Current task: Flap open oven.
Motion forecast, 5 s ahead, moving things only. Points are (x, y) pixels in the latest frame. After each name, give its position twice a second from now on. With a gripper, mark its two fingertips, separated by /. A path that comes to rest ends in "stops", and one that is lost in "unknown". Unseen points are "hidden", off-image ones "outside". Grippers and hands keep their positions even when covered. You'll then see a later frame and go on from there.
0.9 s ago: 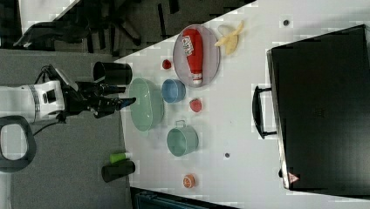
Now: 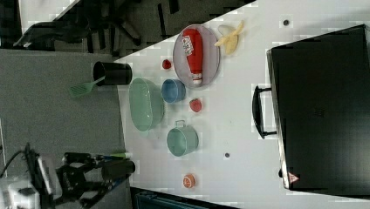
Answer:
oven door with black handle: (275, 114) (275, 114) (275, 114) (275, 114) (275, 114) (274, 113) (271, 112) (266, 111) (261, 110) stops
black robot gripper: (128, 176)/(125, 158) (167, 157)/(163, 145) (205, 138)/(201, 131) (242, 122)/(237, 119) (263, 119)/(257, 116) (274, 117)/(269, 115) (269, 116)/(266, 114) (258, 115)/(256, 114) (245, 114)/(243, 113) (238, 113)/(235, 111) (231, 112)/(228, 110)

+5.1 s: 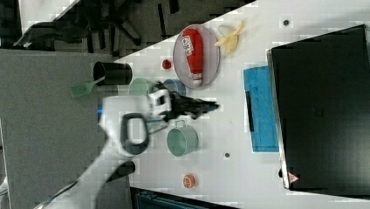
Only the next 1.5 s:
black robot gripper: (219, 106)/(216, 103) (177, 115)/(174, 111) (135, 124)/(132, 118) (137, 126)/(134, 120)

